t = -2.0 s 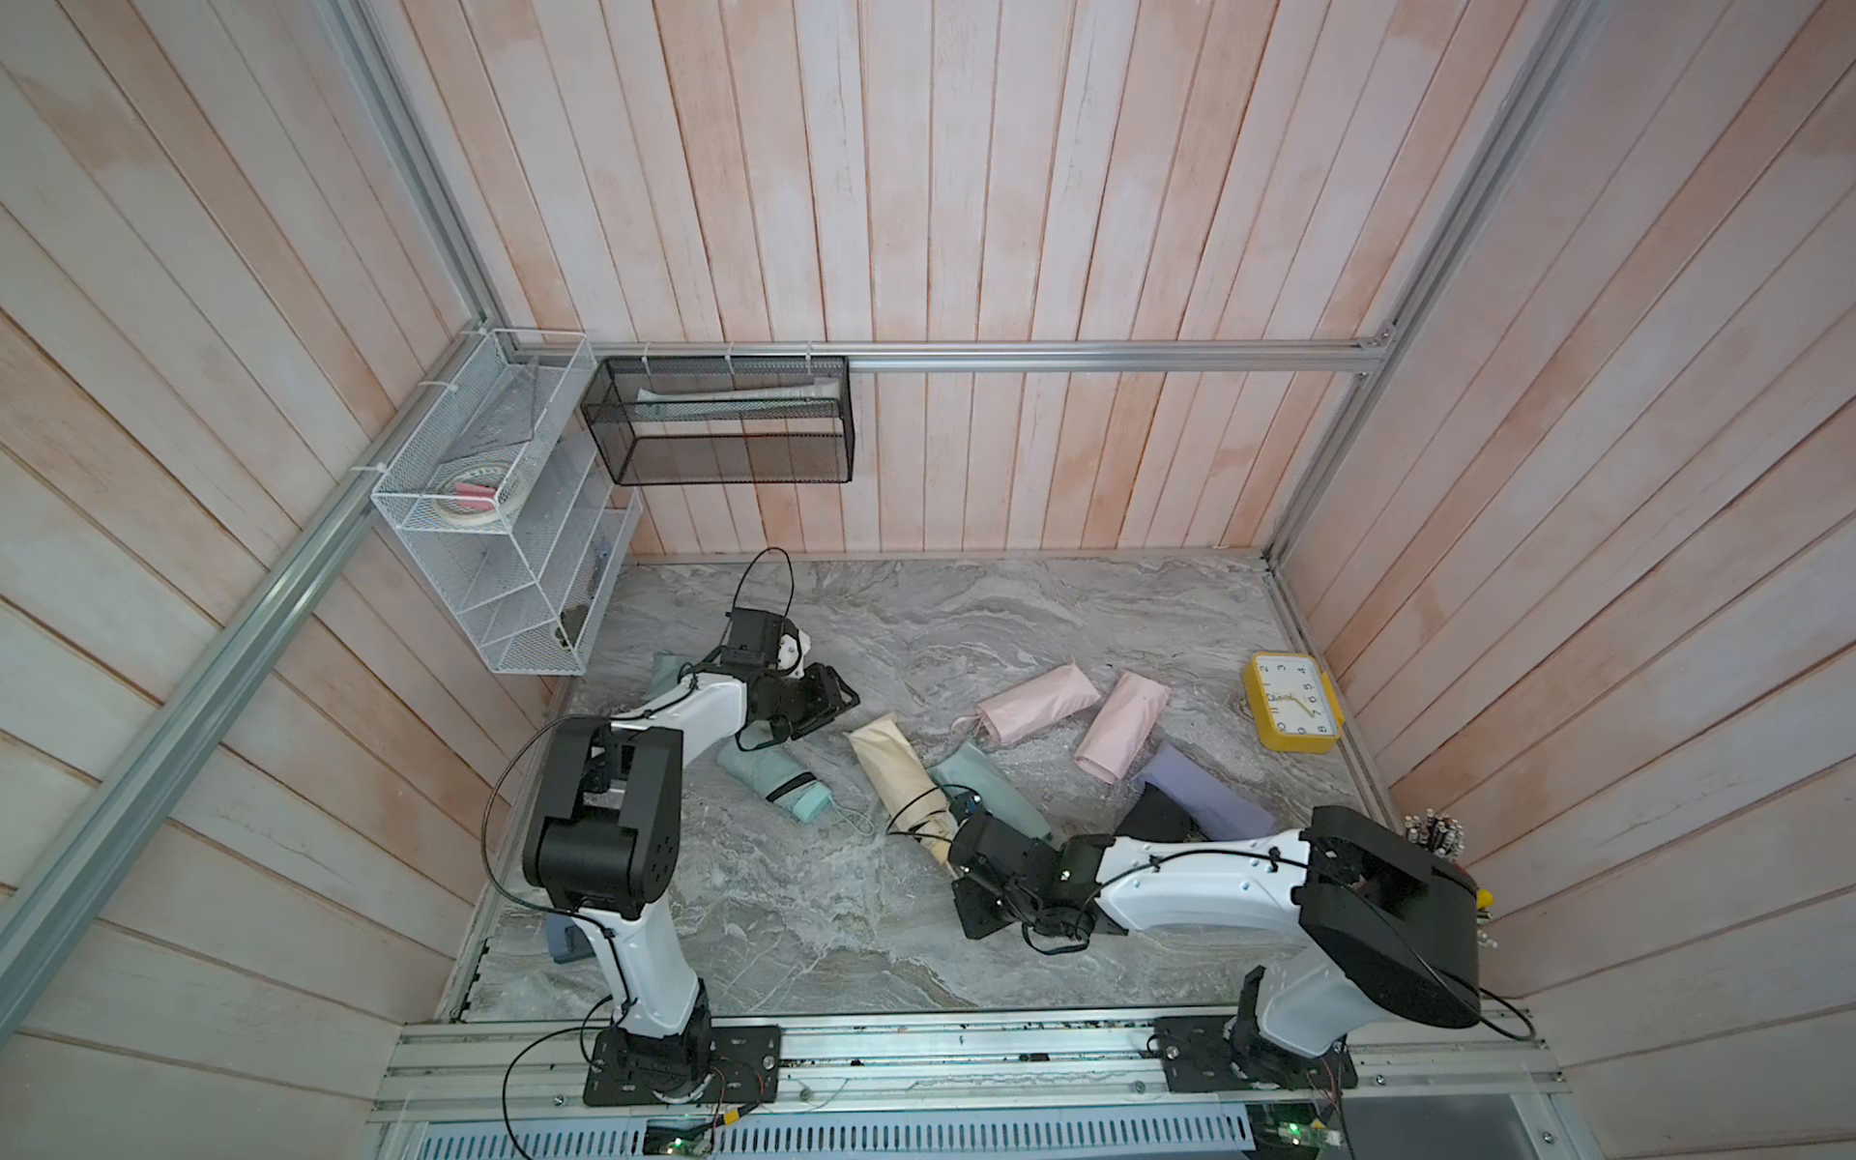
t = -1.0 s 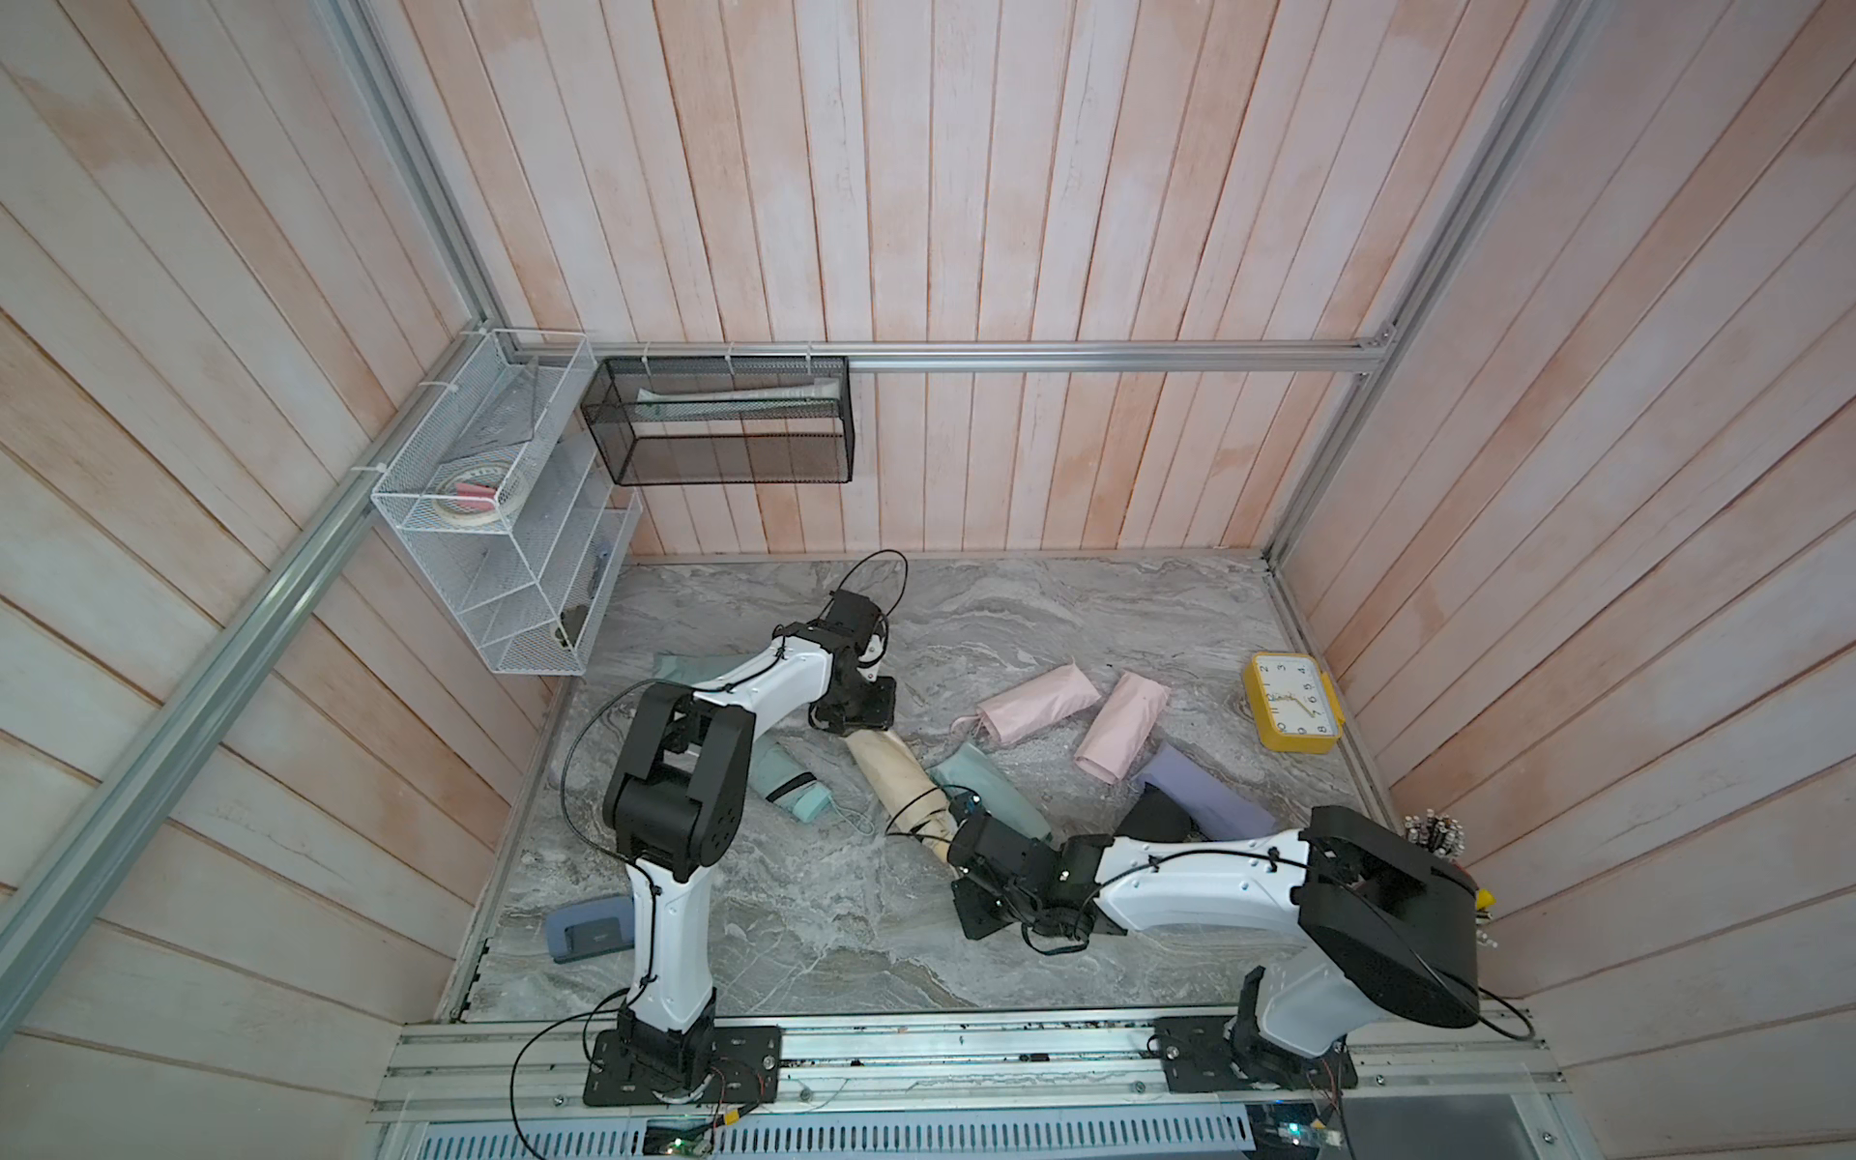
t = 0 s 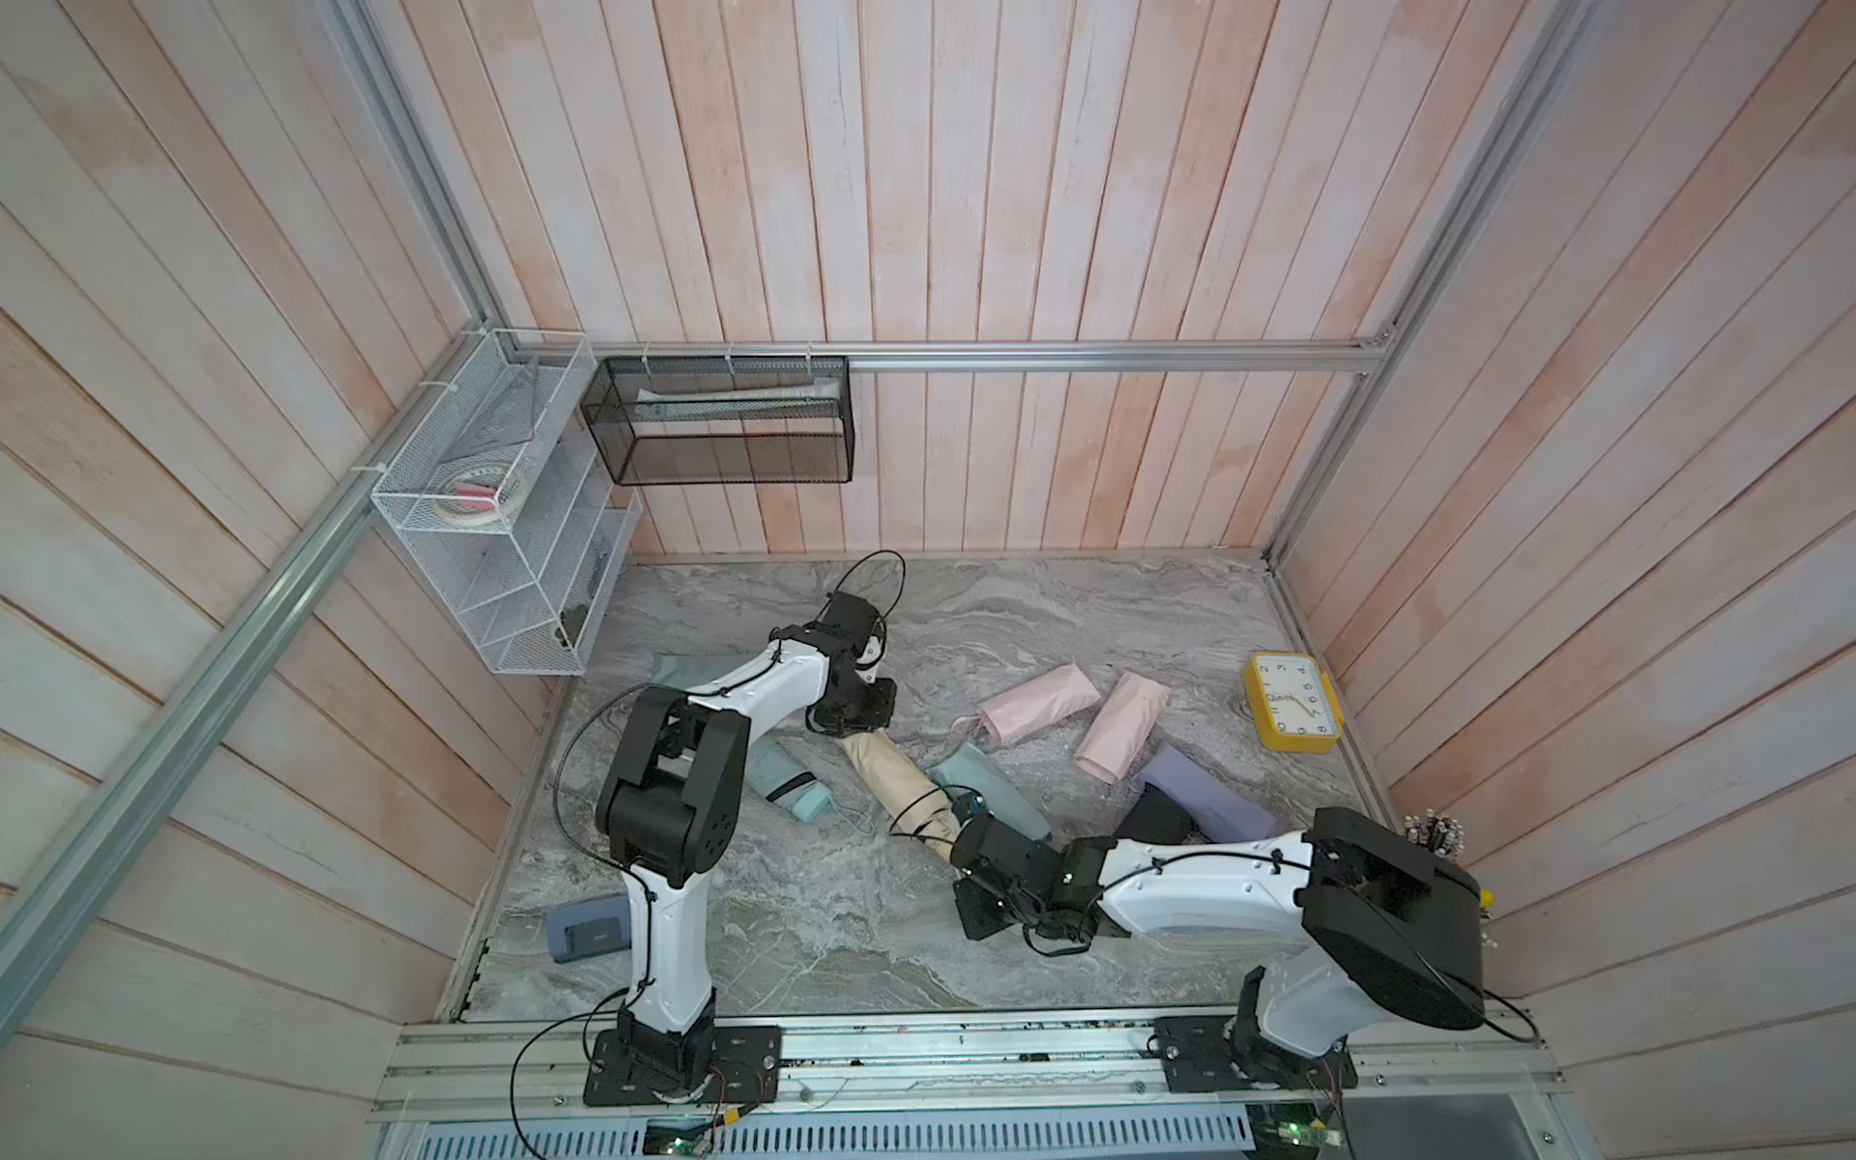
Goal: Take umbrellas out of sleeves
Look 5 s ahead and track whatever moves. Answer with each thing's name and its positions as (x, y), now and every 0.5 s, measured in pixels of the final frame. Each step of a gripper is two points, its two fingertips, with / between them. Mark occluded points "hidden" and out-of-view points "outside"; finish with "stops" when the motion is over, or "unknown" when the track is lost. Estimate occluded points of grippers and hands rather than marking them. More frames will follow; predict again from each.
beige umbrella sleeve: (896, 780) (896, 780) (890, 780) (887, 780) (885, 777) (876, 771) (875, 770) (871, 767) (864, 764) (857, 759) (849, 752)
left gripper: (876, 728)/(867, 731) (876, 725)/(867, 728) (867, 725)/(858, 728) (864, 725)/(855, 728) (858, 725)/(850, 728) (850, 716)/(841, 719) (848, 713)/(840, 716) (844, 712)/(836, 715) (839, 710)/(830, 712) (833, 707)/(825, 710) (824, 701)/(815, 704)

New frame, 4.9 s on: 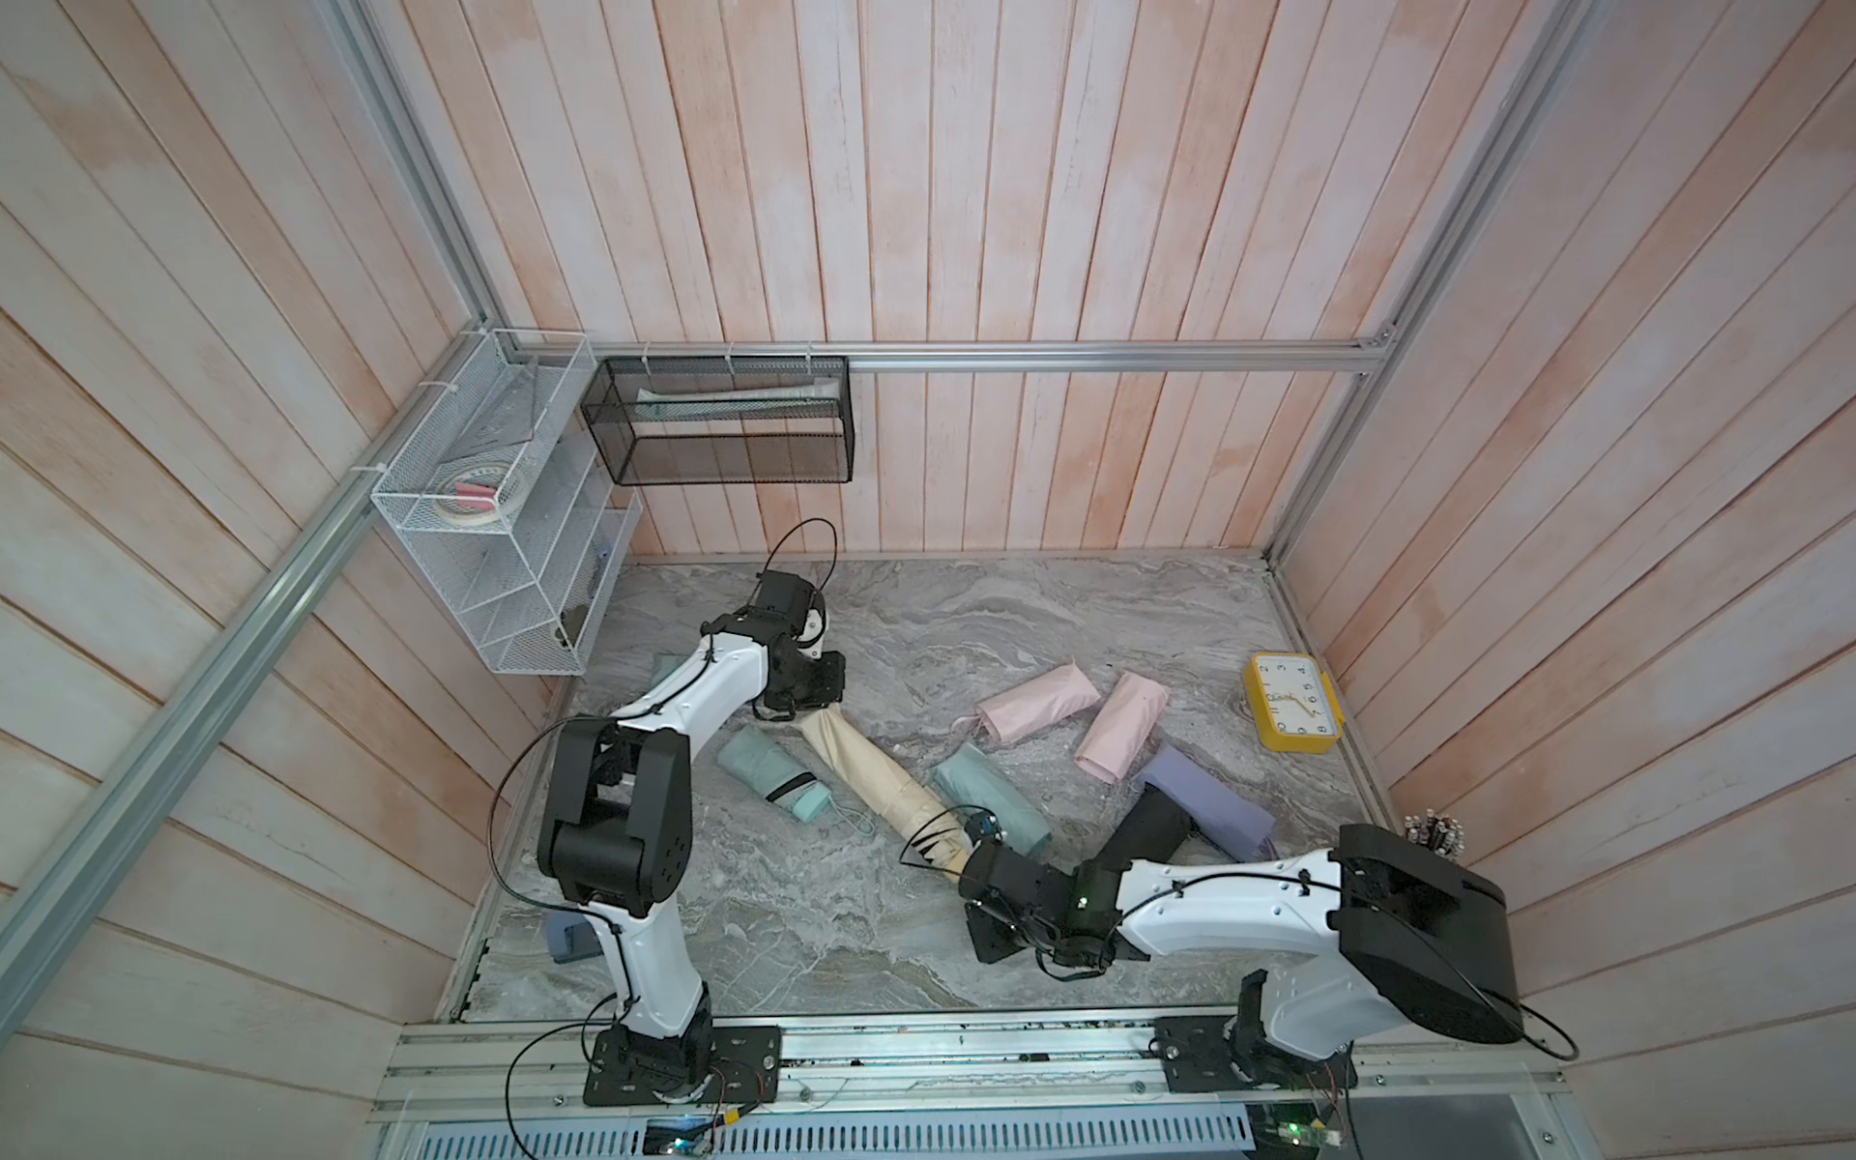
beige umbrella sleeve: (853, 754) (832, 742) (824, 693) (824, 661) stops
beige folded umbrella: (925, 824) (928, 826) (928, 826) (925, 824) (909, 798) (885, 766) (875, 737) stops
left gripper: (826, 705)/(818, 708) (815, 684)/(806, 687) (812, 638)/(803, 641) (829, 594)/(812, 606) (837, 652)/(820, 675) (844, 699)/(826, 731) (846, 723)/(829, 755) (891, 744)/(871, 774) (909, 752)/(886, 780) stops
right gripper: (971, 908)/(977, 916) (974, 911)/(980, 919) (974, 911)/(980, 919) (960, 913)/(971, 937) (932, 862)/(950, 867) (899, 800)/(925, 789) (918, 776)/(942, 798) (1006, 836)/(1024, 865) (1029, 876)/(1044, 900) (1032, 890)/(1044, 908) (1024, 896)/(1032, 905)

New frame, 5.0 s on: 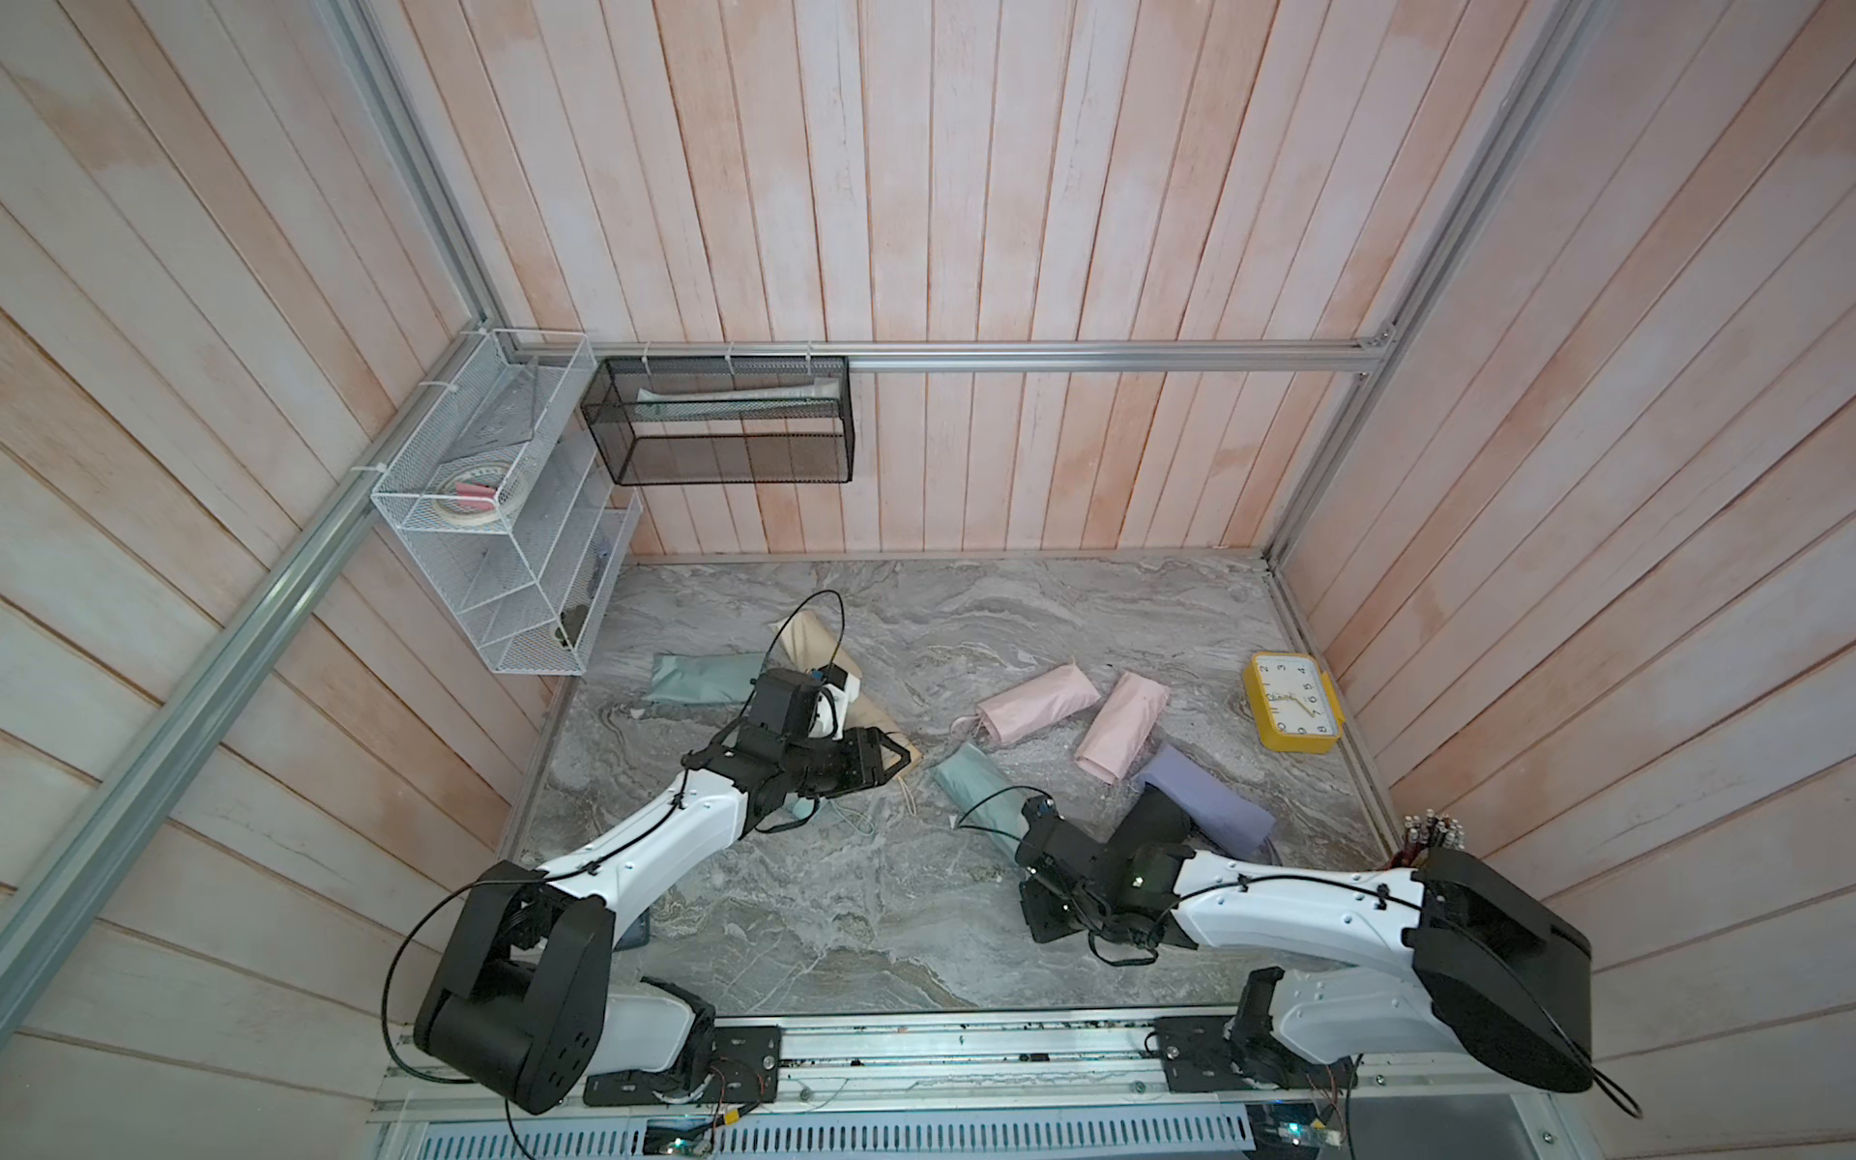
mint green umbrella sleeve: (992, 800) (977, 822) (964, 867) (969, 876) (969, 876) (974, 873) (974, 873) (974, 873) (974, 872) (967, 867) (950, 854)
left gripper: (911, 754)/(887, 780) (911, 754)/(887, 780) (911, 758)/(888, 784) (911, 786)/(889, 812) (900, 842)/(884, 868) (911, 882)/(893, 911) (916, 896)/(899, 928) (922, 890)/(908, 925) (924, 883)/(911, 919) (913, 872)/(905, 900) (886, 855)/(880, 876)
right gripper: (1024, 896)/(1032, 905) (954, 920)/(963, 929) (1002, 952)/(1010, 962) (1056, 929)/(1061, 941) (1056, 906)/(1059, 917) (1067, 876)/(1070, 884) (1061, 882)/(1064, 890) stops

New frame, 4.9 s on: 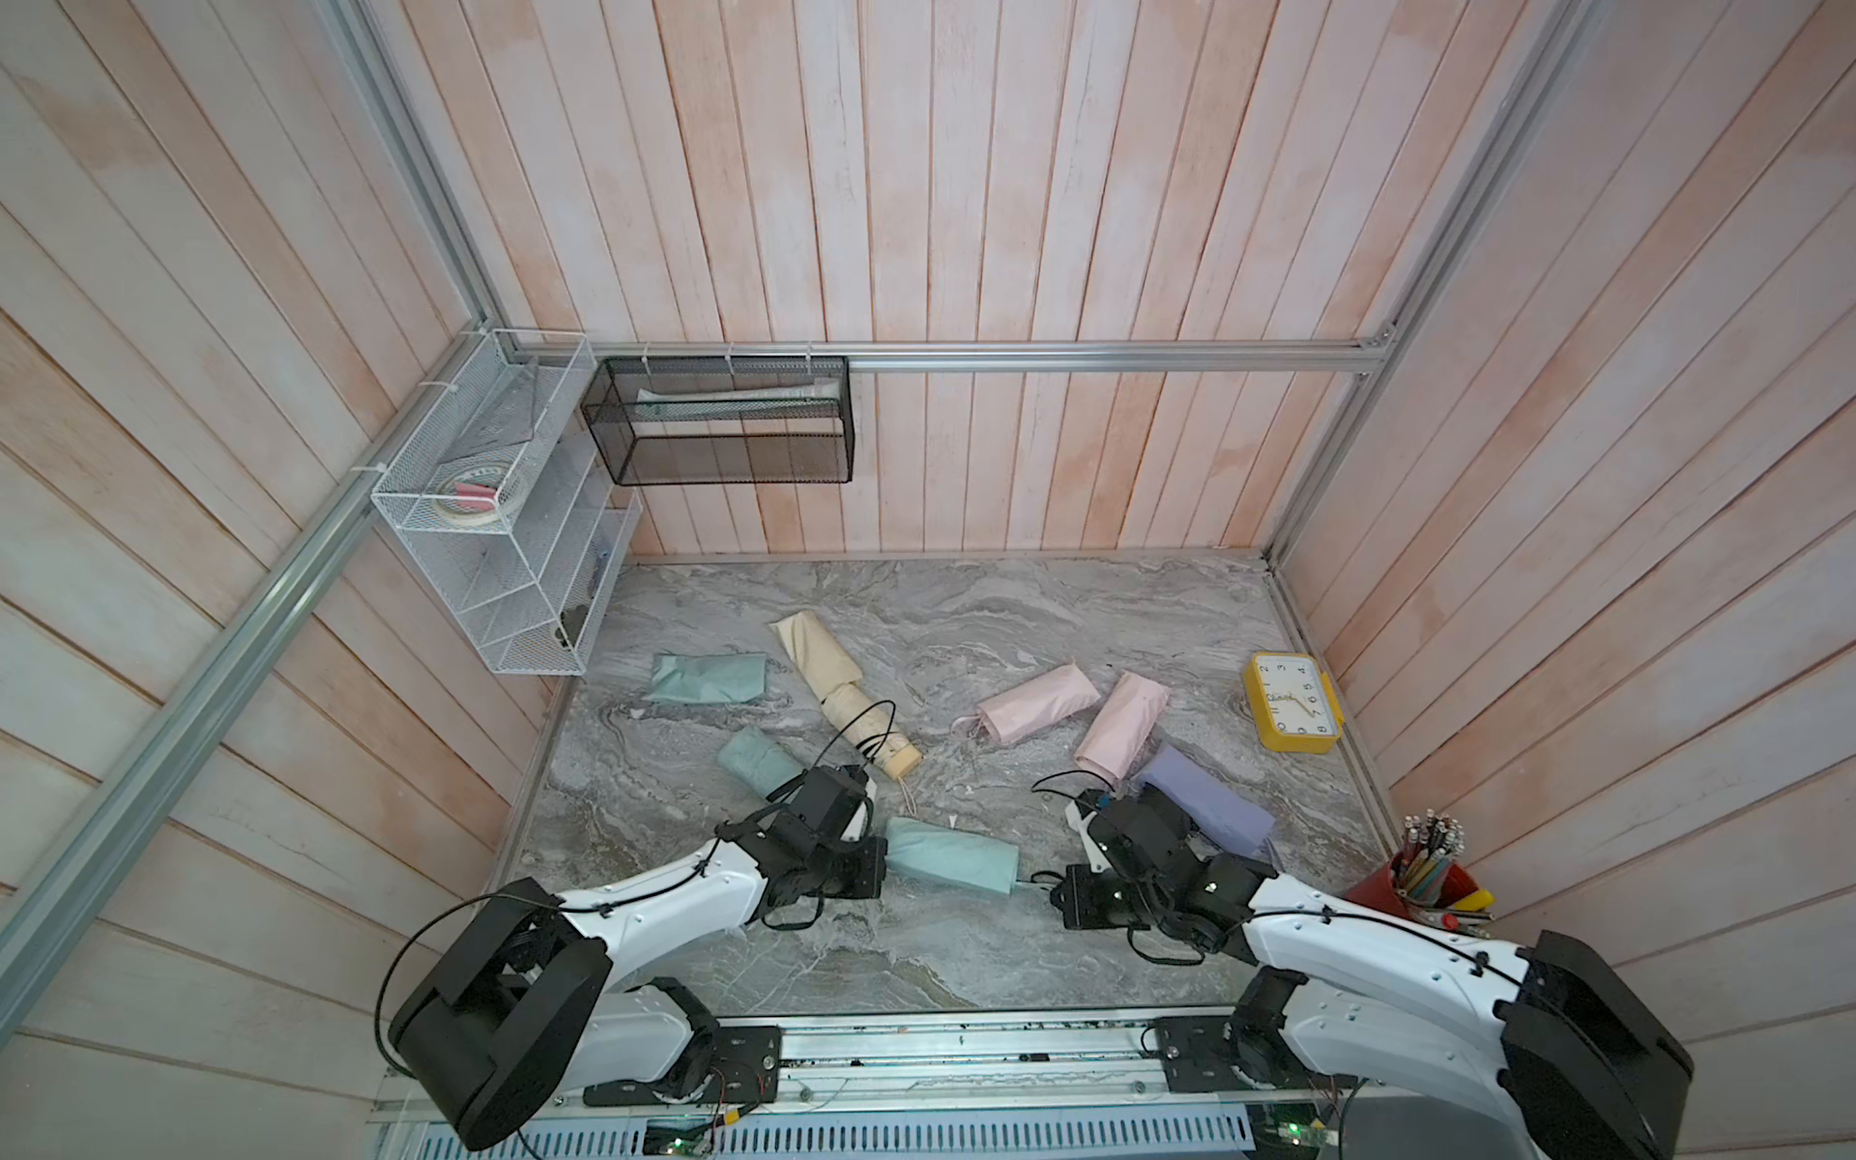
mint green umbrella sleeve: (951, 855) (945, 850) (937, 844) (935, 843) (934, 841) (934, 841) (932, 841) (926, 840) (915, 837) (906, 831) (896, 826)
left gripper: (887, 855)/(882, 879) (879, 853)/(876, 864) (873, 847)/(870, 855) (877, 837)/(871, 850) (881, 826)/(873, 845) (887, 815)/(878, 833) (886, 811)/(880, 823) (876, 808)/(874, 817) (866, 803)/(863, 812) (859, 799)/(856, 808) (847, 791)/(844, 800)

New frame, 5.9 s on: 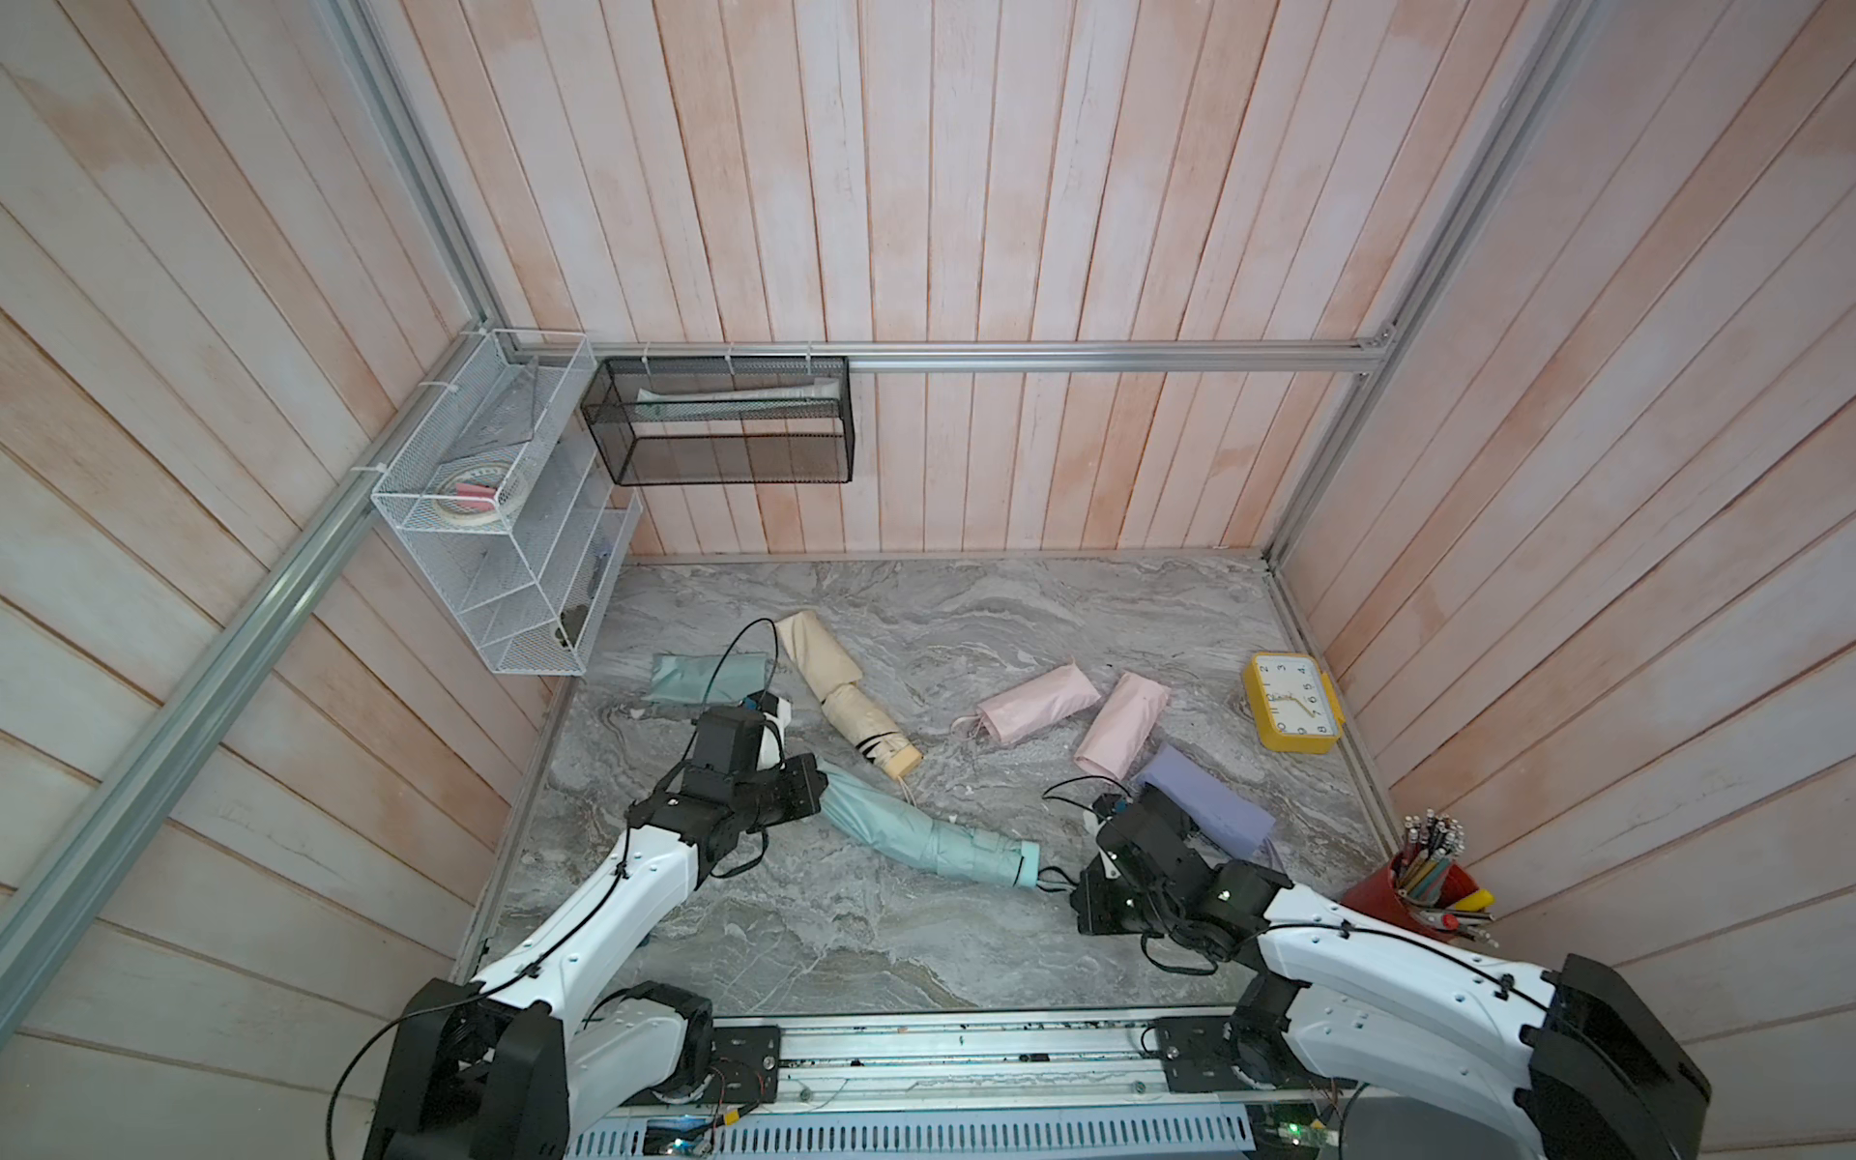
mint green umbrella sleeve: (879, 818) (860, 796) (872, 734) (897, 698) (914, 681) (914, 681) (914, 681) (914, 681) (910, 663) stops
mint green folded umbrella: (974, 853) (974, 853) (974, 853) (974, 853) (974, 853) (971, 853) (966, 833) (966, 784) (952, 736) (942, 708) (942, 708)
left gripper: (826, 777)/(824, 786) (814, 763)/(811, 771) (833, 699)/(830, 708) (871, 648)/(860, 665) (884, 651)/(866, 679) (862, 713)/(841, 748) (855, 740)/(832, 775) stops
right gripper: (1070, 893)/(1073, 902) (1070, 893)/(1073, 902) (1070, 893)/(1073, 902) (1045, 870)/(1058, 892) (999, 851)/(1023, 883) (951, 847)/(979, 879) (945, 823)/(970, 850) (950, 770)/(974, 787) (943, 715)/(968, 730) (977, 687)/(1002, 705) (1030, 700)/(1057, 724)

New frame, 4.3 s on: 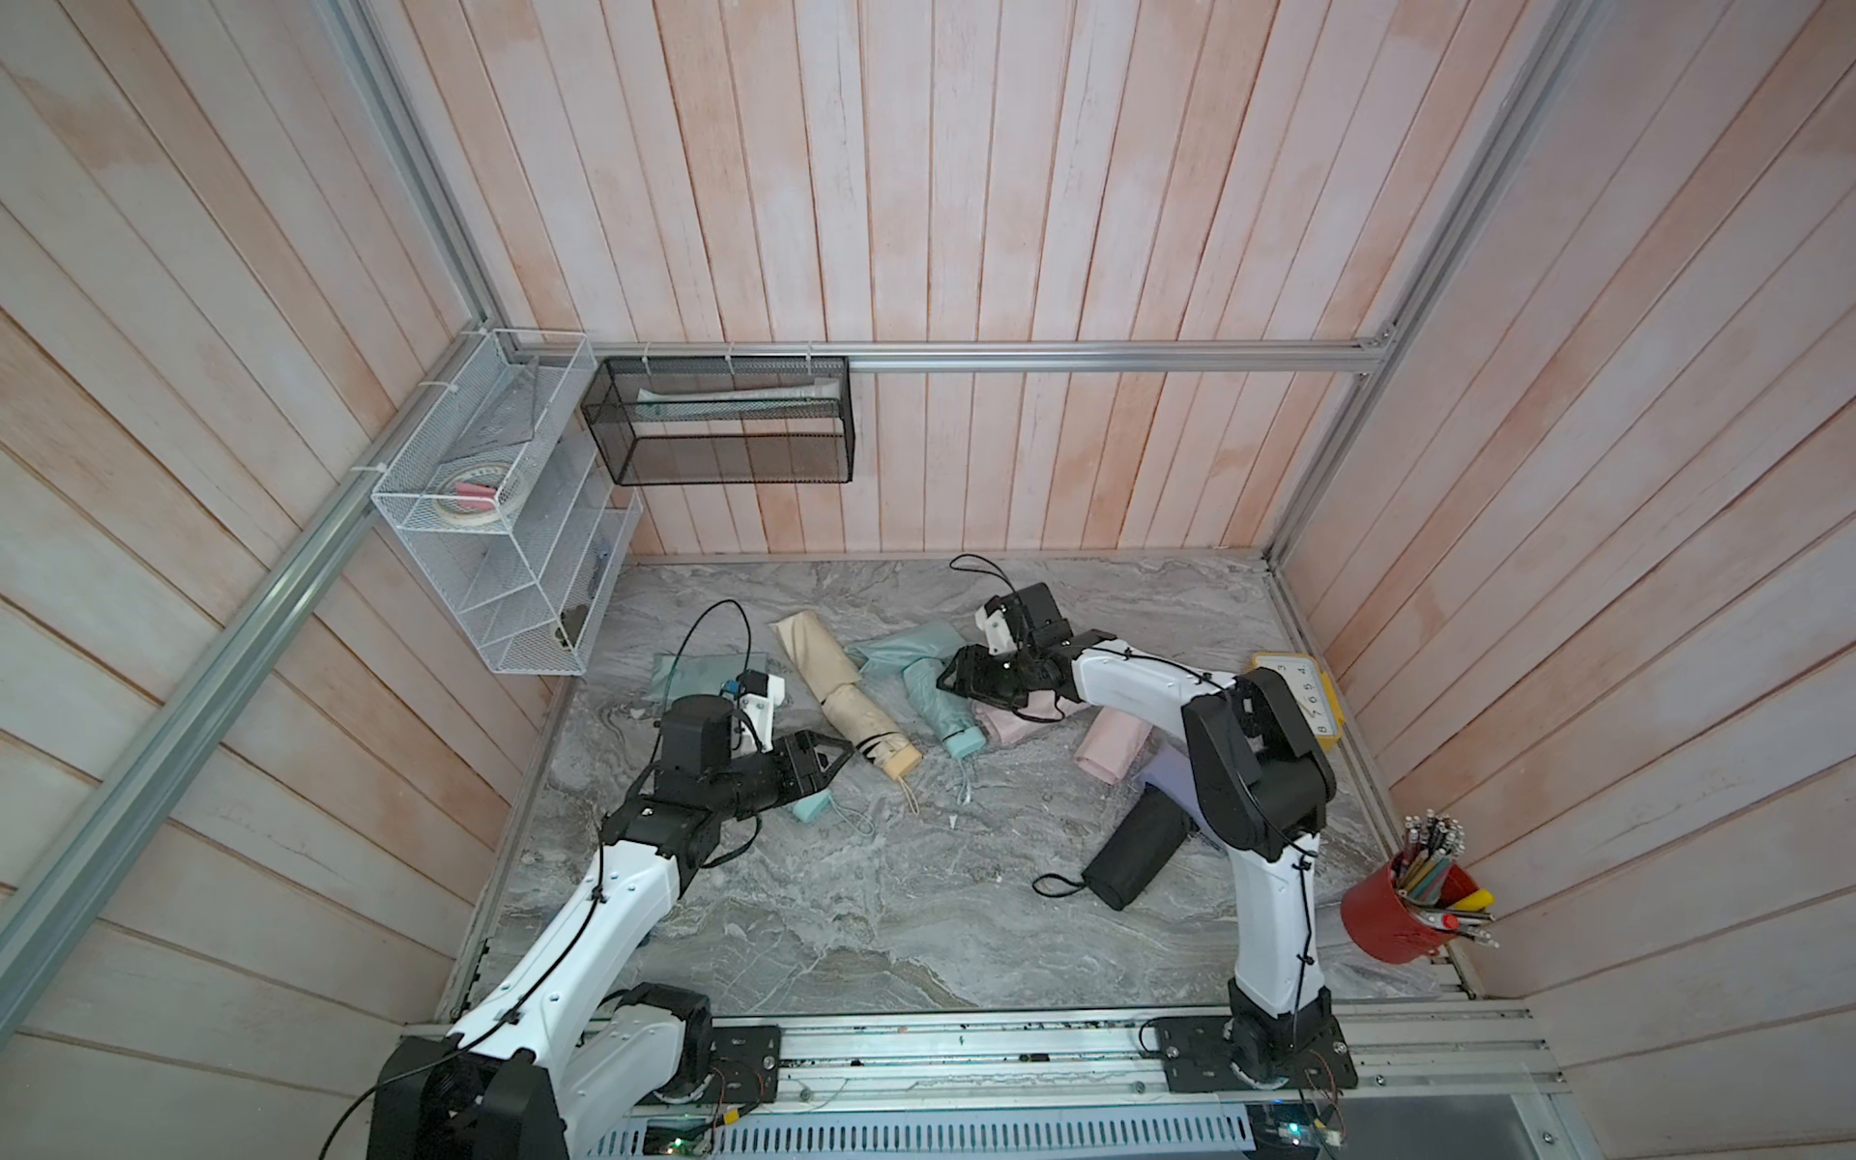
pink sleeved umbrella: (1038, 705) (1038, 704) (1035, 701) (1032, 696) (1031, 697) (1048, 735) (1083, 789) (1071, 807) (1034, 817) (996, 827) (952, 855)
right gripper: (937, 681)/(963, 696) (1022, 695)/(1046, 717) (1040, 706)/(1068, 731) (1043, 707)/(1069, 729) (1023, 686)/(1042, 704) (1008, 708)/(1021, 724) (1027, 747)/(1040, 764) (1022, 761)/(1035, 781) (991, 783)/(1006, 807) (960, 805)/(977, 833) (910, 837)/(932, 873)

